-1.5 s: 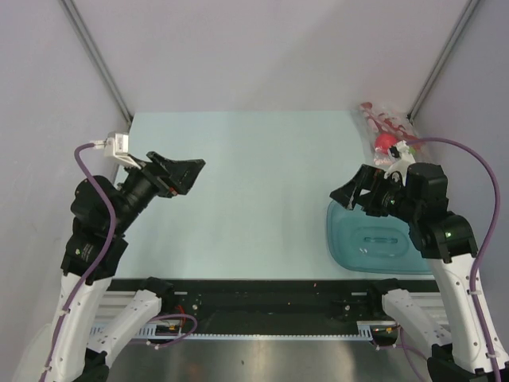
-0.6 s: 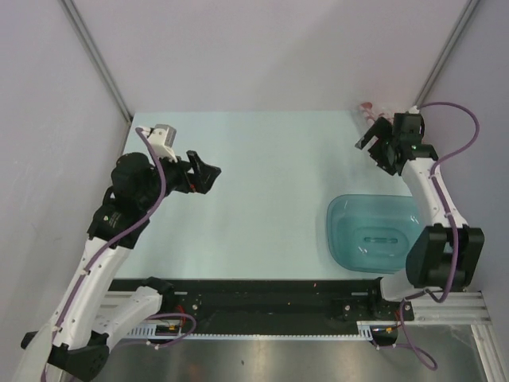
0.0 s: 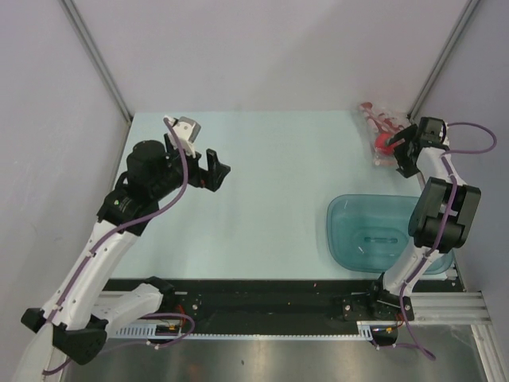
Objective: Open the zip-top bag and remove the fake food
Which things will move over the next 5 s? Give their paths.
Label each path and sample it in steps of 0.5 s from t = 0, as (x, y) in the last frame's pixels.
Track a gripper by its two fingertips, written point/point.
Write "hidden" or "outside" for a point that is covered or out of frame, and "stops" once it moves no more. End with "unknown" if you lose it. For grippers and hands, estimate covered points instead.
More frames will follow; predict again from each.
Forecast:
clear zip-top bag: (393, 137) (393, 137) (393, 137) (378, 138) (321, 153) (309, 158) stops
red fake tomato: (386, 143) (386, 144) (386, 144) (370, 145) (311, 162) (298, 166) stops
red toy lobster: (390, 129) (390, 129) (390, 129) (377, 130) (318, 144) (306, 146) stops
robot's left gripper: (203, 156)/(229, 167) (212, 156)/(237, 167) (216, 156)/(240, 168) (224, 164)/(246, 175) (240, 176)/(259, 181) (258, 190)/(271, 187) (278, 185)/(288, 175) (285, 189)/(294, 180) (294, 187)/(295, 186) (291, 190)/(297, 182) (291, 179)/(294, 176)
robot's right gripper: (386, 147)/(398, 168) (378, 148)/(388, 168) (378, 153)/(382, 160) (366, 149)/(366, 149) (299, 170)/(301, 171) (296, 179)/(312, 192) (305, 183)/(323, 195) (316, 181)/(334, 193) (318, 181)/(336, 193) (315, 186)/(334, 197) (315, 187)/(333, 199)

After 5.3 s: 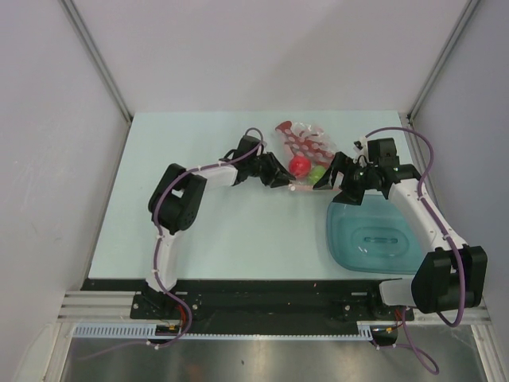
clear zip-top bag: (309, 158) (311, 155) (310, 155) (310, 156) (310, 157) (312, 157) (315, 158) (317, 158) (317, 159) (311, 163) (293, 168)
red fake tomato: (299, 166) (304, 161) (309, 159) (311, 160) (311, 161) (311, 162) (312, 162) (313, 162) (313, 164) (307, 166) (287, 170)
green fake fruit: (319, 174) (324, 169) (328, 167) (331, 168) (331, 168) (334, 169) (336, 168) (336, 168) (336, 169) (331, 169) (311, 171)
red toy lobster: (307, 146) (306, 146) (305, 149) (305, 150) (305, 152) (305, 152) (307, 153) (309, 154) (309, 154) (307, 156) (291, 162)
robot's left gripper: (293, 183)/(295, 180) (299, 178)/(299, 178) (313, 166)/(313, 166) (317, 169)/(317, 169) (318, 172)/(318, 172) (318, 173)/(318, 173) (319, 177)/(319, 174) (323, 178)/(327, 168) (325, 177)/(325, 177) (319, 184)/(319, 184) (285, 186)/(285, 186)
robot's right gripper: (315, 187)/(333, 199) (310, 192)/(324, 202) (316, 175)/(325, 189) (319, 172)/(322, 185) (319, 168)/(321, 180) (317, 174)/(318, 179) (326, 176)/(326, 176) (326, 176)/(326, 176) (327, 178)/(327, 178) (340, 180)/(340, 180) (345, 174)/(345, 174)

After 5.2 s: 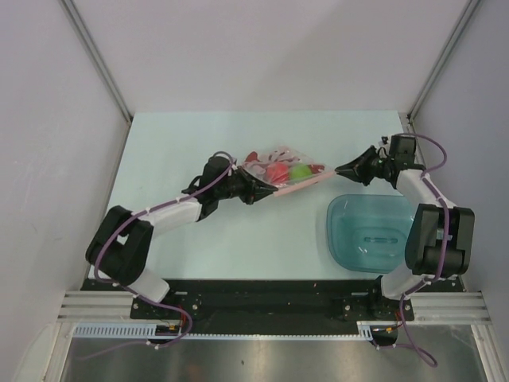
clear zip-top bag: (284, 171) (276, 174) (270, 175) (268, 174) (269, 175) (270, 176) (268, 176) (259, 173) (258, 174) (256, 176) (263, 174)
red fake tomato: (277, 173) (264, 176) (261, 177) (263, 178) (264, 178) (263, 179) (261, 180) (253, 180) (250, 183) (246, 186) (242, 190)
green fake fruit: (300, 174) (287, 178) (285, 181) (287, 180) (287, 177) (285, 176) (282, 173) (274, 165) (267, 170) (263, 174) (260, 176)
red toy lobster: (282, 165) (266, 169) (261, 170) (261, 170) (262, 171) (264, 172) (262, 172) (254, 180) (257, 178) (256, 180) (262, 174)
robot's left gripper: (276, 189)/(276, 189) (261, 192)/(261, 192) (273, 189)/(273, 189) (275, 185)/(275, 185) (276, 185)/(276, 185) (279, 187)/(279, 187) (274, 200)/(276, 195) (269, 154)/(281, 153) (261, 154)/(279, 159) (272, 159)/(275, 160) (273, 153)/(273, 153)
robot's right gripper: (338, 171)/(338, 171) (313, 167)/(314, 169) (322, 171)/(335, 184) (302, 192)/(311, 201) (295, 183)/(305, 197) (300, 181)/(304, 189) (300, 170)/(300, 170) (288, 162)/(288, 162) (288, 163)/(288, 163) (283, 166)/(283, 166) (300, 170)/(300, 170)

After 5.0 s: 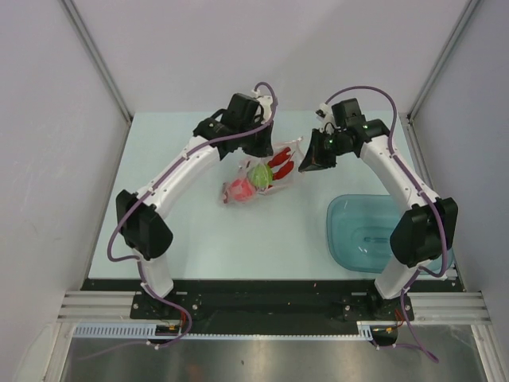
clear zip-top bag: (263, 174) (269, 180) (274, 180) (280, 181) (285, 184) (286, 187) (280, 188) (277, 189) (269, 192) (269, 190) (275, 194)
red fake tomato: (242, 189) (247, 195) (251, 193) (257, 193) (264, 198) (267, 200) (263, 201) (260, 201) (256, 201) (255, 198) (259, 204)
green fake fruit: (260, 176) (269, 184) (273, 183) (279, 182) (285, 187) (287, 190) (286, 192) (284, 194) (280, 196) (281, 196) (291, 195)
red toy lobster: (262, 174) (266, 180) (272, 182) (277, 186) (280, 190) (279, 192) (273, 191) (269, 191) (262, 190) (261, 188) (267, 196)
robot's left gripper: (273, 153)/(273, 153) (280, 157)/(280, 157) (289, 158)/(289, 158) (294, 156)/(294, 156) (301, 158)/(301, 158) (304, 160)/(304, 160) (301, 160)/(301, 160) (299, 162)/(299, 162) (291, 170)/(291, 170) (289, 172)/(289, 172) (293, 180)/(293, 180)
robot's right gripper: (300, 170)/(300, 170) (315, 180)/(315, 180) (302, 168)/(314, 169) (294, 169)/(300, 170) (291, 182)/(305, 183) (287, 186)/(306, 189) (282, 187)/(298, 192) (282, 189)/(298, 194) (274, 194)/(290, 200) (275, 195)/(286, 199) (289, 194)/(302, 198)

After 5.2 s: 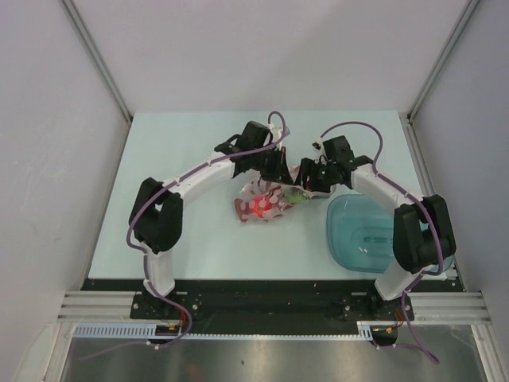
red fake tomato: (261, 206) (266, 211) (261, 217) (256, 218) (255, 217) (256, 216) (257, 217) (258, 217) (261, 219) (262, 221) (266, 222)
green fake fruit: (295, 195) (301, 186) (307, 179) (334, 189) (350, 214) (349, 221) stops
robot's left gripper: (292, 184)/(292, 184) (297, 182)/(297, 182) (295, 191)/(295, 191) (288, 188)/(288, 188) (288, 179)/(288, 179) (290, 174)/(290, 174) (292, 176)/(292, 176) (294, 178)/(294, 178) (295, 176)/(298, 177) (256, 194)/(258, 195) (250, 224)/(250, 225)
robot's right gripper: (292, 193)/(306, 197) (296, 187)/(311, 190) (300, 177)/(316, 184) (325, 180)/(342, 186) (343, 217)/(359, 225) (336, 221)/(357, 232) (340, 192)/(363, 202) (304, 177)/(313, 180) (287, 195)/(292, 198) (282, 200)/(288, 204) (276, 203)/(285, 209)

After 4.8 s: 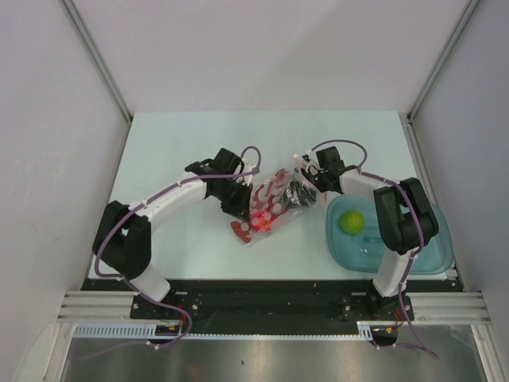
clear zip-top bag: (278, 203) (278, 206) (278, 210) (278, 211) (279, 211) (281, 209) (283, 207) (282, 206) (272, 214) (272, 234) (273, 236)
red fake tomato: (262, 221) (270, 224) (274, 225) (278, 226) (286, 224) (297, 214) (317, 174) (373, 192) (384, 219) stops
red toy lobster: (264, 204) (264, 207) (264, 210) (265, 212) (266, 212) (268, 211) (270, 211) (268, 210) (264, 209) (270, 221) (272, 226)
robot's left gripper: (248, 220)/(249, 220) (254, 231)/(255, 231) (260, 230)/(261, 230) (261, 229)/(262, 229) (262, 230)/(263, 230) (262, 229)/(262, 229) (262, 230)/(263, 230) (260, 229)/(260, 229) (245, 223)/(246, 223) (242, 201)/(257, 207) (282, 217)/(295, 231)
robot's right gripper: (278, 201)/(286, 206) (274, 207)/(285, 214) (270, 213)/(285, 222) (270, 216)/(285, 224) (275, 219)/(287, 225) (288, 206)/(302, 212) (307, 166)/(324, 171) (364, 179)/(384, 187) (379, 208)/(398, 219) (375, 208)/(400, 222) (332, 202)/(358, 213)

